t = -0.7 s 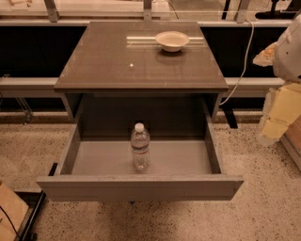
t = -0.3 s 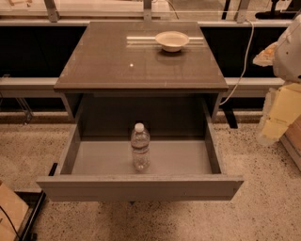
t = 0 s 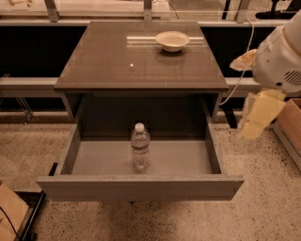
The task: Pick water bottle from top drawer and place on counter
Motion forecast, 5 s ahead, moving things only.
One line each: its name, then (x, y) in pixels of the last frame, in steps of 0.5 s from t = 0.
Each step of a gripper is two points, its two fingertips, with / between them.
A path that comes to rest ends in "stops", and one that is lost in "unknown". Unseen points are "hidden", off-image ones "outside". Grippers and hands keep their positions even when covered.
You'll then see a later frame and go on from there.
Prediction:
clear plastic water bottle: (140, 148) (140, 148) (140, 148) (140, 148) (140, 148) (140, 148) (140, 148) (140, 148) (144, 140) (151, 119) (161, 83)
robot gripper with yellow fingers: (242, 141)/(231, 66) (225, 142)/(216, 69) (205, 147)/(199, 80) (184, 151)/(183, 92) (168, 152)/(172, 99) (151, 158)/(155, 111) (140, 160)/(145, 119) (134, 154)/(139, 125) (137, 139)/(141, 120) (145, 117)/(147, 100) (154, 81)/(156, 61)

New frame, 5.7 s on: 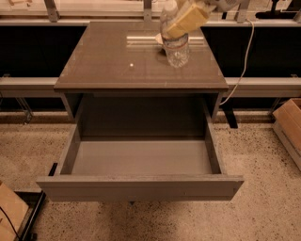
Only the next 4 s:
clear plastic water bottle: (174, 35) (175, 39) (171, 44) (167, 49) (166, 52) (166, 52) (163, 52) (157, 54) (145, 60)
robot gripper with yellow fingers: (167, 34)/(168, 9) (166, 38)/(168, 13) (160, 44)/(162, 21) (154, 50)/(157, 30) (153, 55)/(155, 35) (154, 56)/(156, 37) (154, 59)/(156, 37) (154, 65)/(157, 32) (156, 77)/(162, 18)

